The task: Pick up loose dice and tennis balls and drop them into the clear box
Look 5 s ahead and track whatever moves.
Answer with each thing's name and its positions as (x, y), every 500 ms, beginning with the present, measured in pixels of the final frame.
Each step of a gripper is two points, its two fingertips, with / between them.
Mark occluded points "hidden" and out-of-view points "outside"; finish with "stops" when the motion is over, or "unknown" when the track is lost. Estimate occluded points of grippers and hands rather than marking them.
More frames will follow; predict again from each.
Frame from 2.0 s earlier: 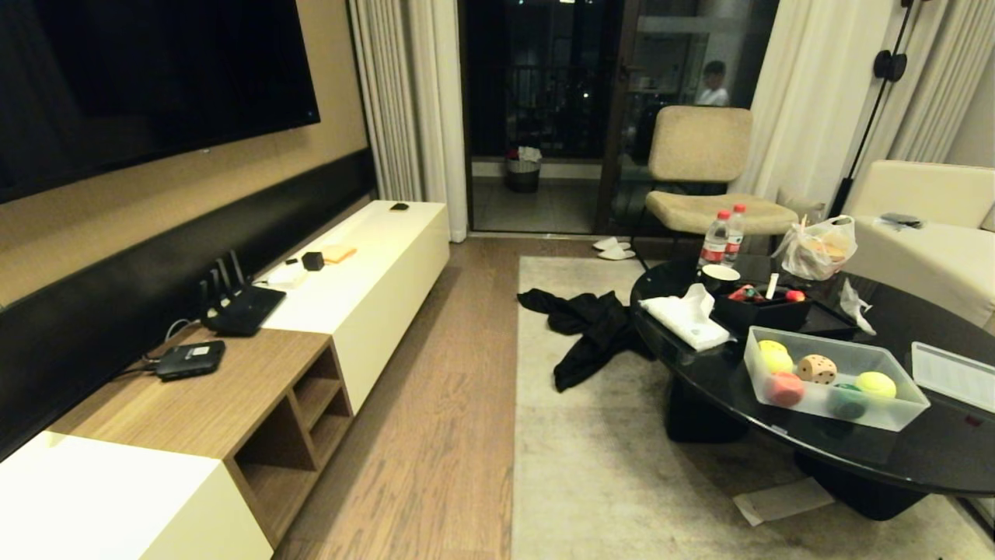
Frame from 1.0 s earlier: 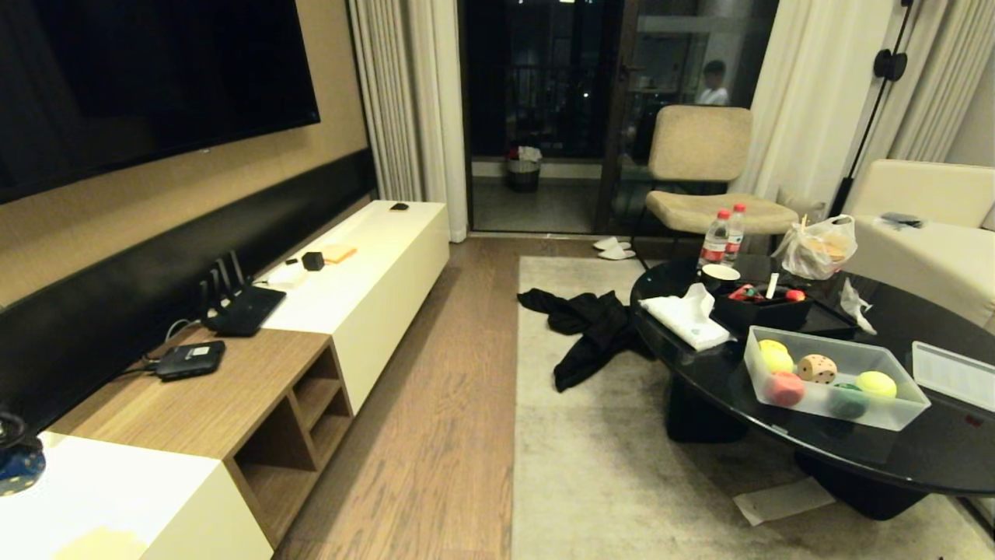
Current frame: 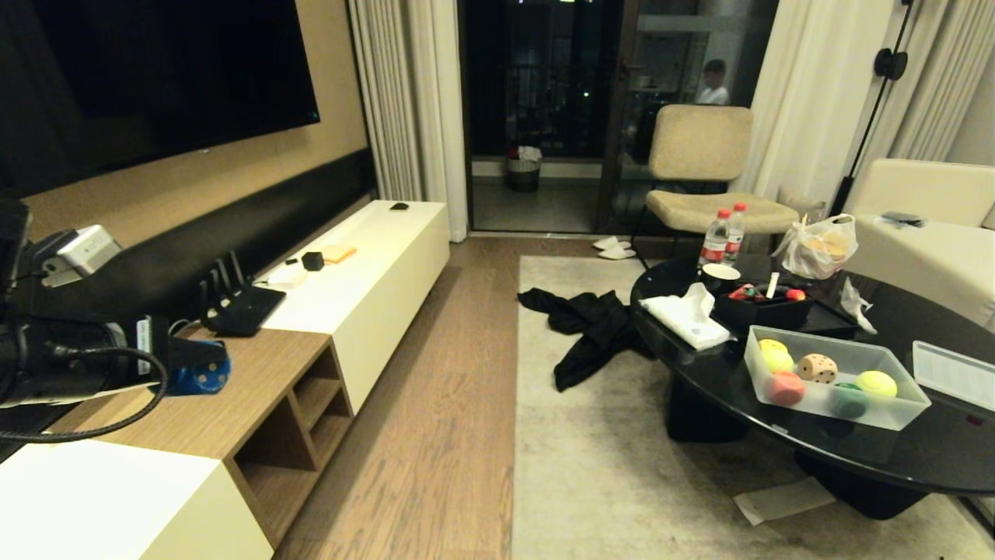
blue die: (197, 367) (91, 444) (6, 521) hidden hidden hidden hidden hidden hidden hidden hidden
left gripper: (194, 356)/(224, 356) (90, 431)/(128, 433) (0, 504)/(25, 515) outside outside outside outside outside outside outside outside

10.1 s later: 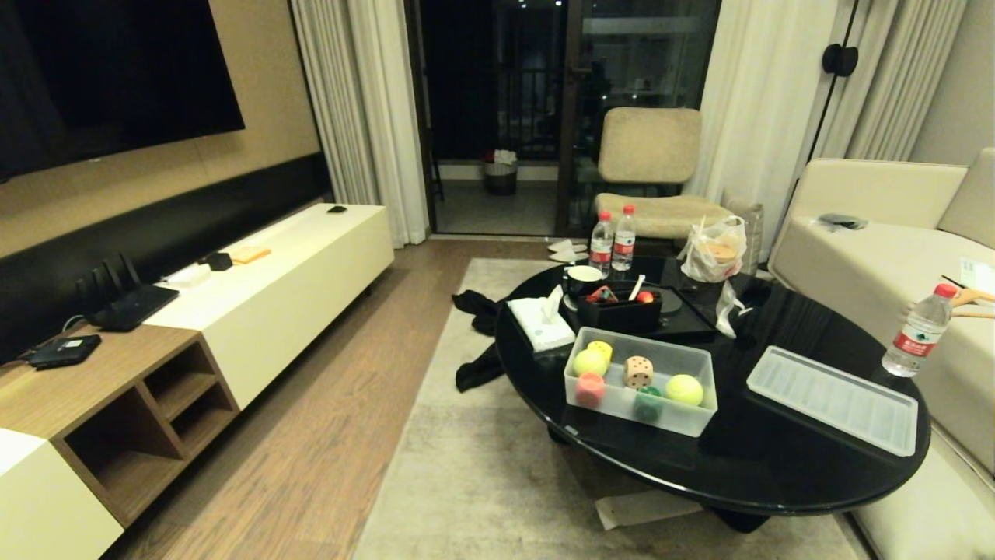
blue die: hidden hidden hidden hidden hidden hidden hidden hidden hidden (500, 346) (545, 385)
left gripper: outside outside outside outside outside outside outside outside outside (501, 335)/(520, 353) (543, 374)/(562, 396)

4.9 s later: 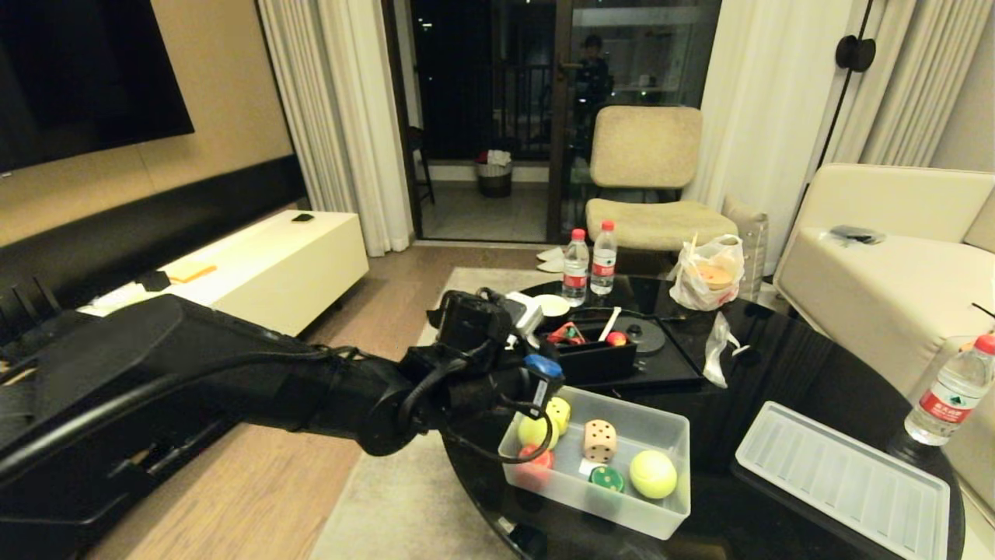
blue die: (539, 376) (561, 407) (560, 420) (568, 435) (571, 443) (574, 448) stops
left gripper: (538, 366)/(557, 387) (558, 396)/(577, 418) (555, 411)/(575, 432) (563, 425)/(583, 449) (566, 434)/(586, 457) (558, 421)/(590, 451) (547, 404)/(591, 439) (511, 358)/(559, 382) (399, 294)/(437, 304) (171, 303)/(207, 314) (15, 420)/(51, 430)

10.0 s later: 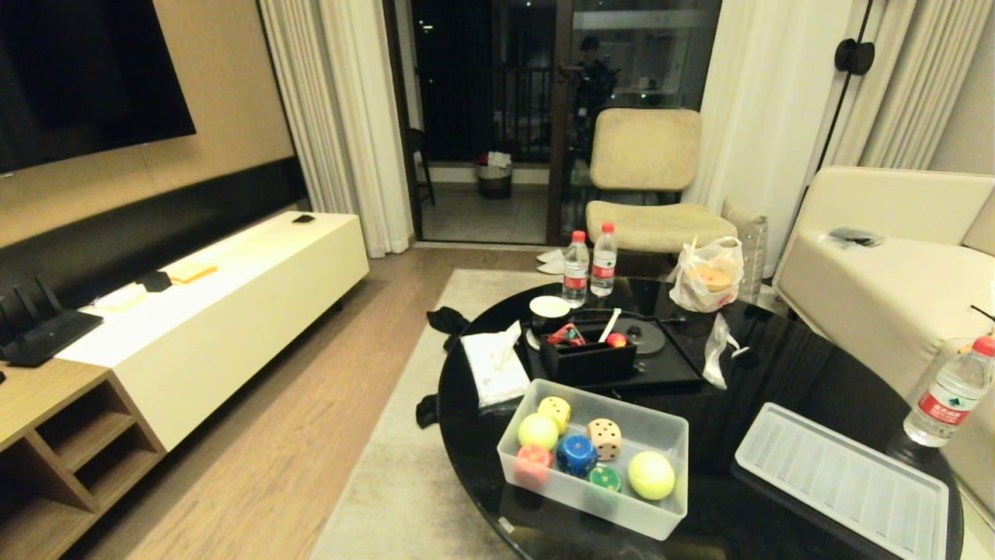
right gripper: outside outside outside outside outside outside (962, 517)/(991, 538) (945, 514)/(985, 536) (929, 514)/(975, 537) (920, 520)/(968, 543) (925, 527)/(971, 548)

